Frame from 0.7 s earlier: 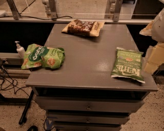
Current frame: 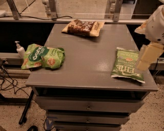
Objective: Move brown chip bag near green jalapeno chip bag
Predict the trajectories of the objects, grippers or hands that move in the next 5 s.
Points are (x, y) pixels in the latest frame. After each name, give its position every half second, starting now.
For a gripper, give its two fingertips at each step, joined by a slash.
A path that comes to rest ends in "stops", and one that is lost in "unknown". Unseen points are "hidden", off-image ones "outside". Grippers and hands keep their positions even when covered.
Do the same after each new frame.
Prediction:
robot gripper: (135, 31)/(137, 71) (117, 24)/(117, 60) (108, 19)/(107, 51) (105, 17)/(102, 45) (105, 17)/(100, 41) (102, 18)/(97, 40) (97, 23)/(94, 36) (94, 28)/(93, 32) (93, 28)/(93, 31) (93, 27)/(93, 30) (94, 27)/(93, 29)

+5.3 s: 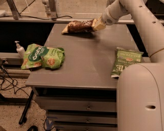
brown chip bag: (83, 27) (86, 28) (92, 30) (102, 32) (111, 34) (116, 35) (119, 36) (121, 37) (123, 41) stops
robot gripper: (95, 27)/(94, 29) (98, 26)/(98, 29) (106, 27)/(107, 29) (119, 27)/(119, 30) (130, 28)/(130, 31) (135, 30)/(136, 32) (139, 31)/(140, 34) (140, 31)/(141, 35) (141, 28)/(143, 37) (148, 14)/(152, 41) (160, 1)/(162, 36)

